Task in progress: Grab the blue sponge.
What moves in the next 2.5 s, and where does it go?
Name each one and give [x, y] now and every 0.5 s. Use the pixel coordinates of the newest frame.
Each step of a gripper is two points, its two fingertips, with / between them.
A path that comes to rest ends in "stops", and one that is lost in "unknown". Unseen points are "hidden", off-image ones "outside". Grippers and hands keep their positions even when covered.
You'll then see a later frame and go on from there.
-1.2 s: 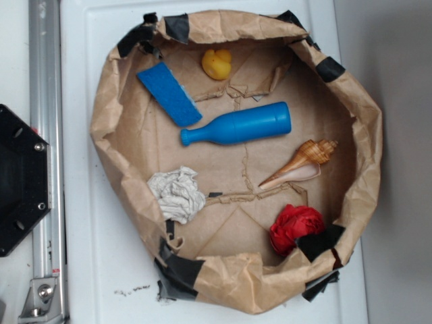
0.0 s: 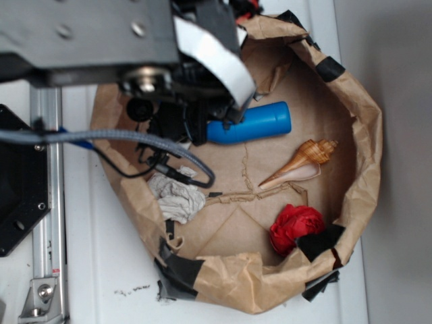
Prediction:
black robot gripper: [154, 91]/[216, 62] [149, 107]/[204, 80] [154, 108]/[192, 87] [160, 98]/[186, 83] [161, 89]/[188, 76] [204, 95]/[238, 92]

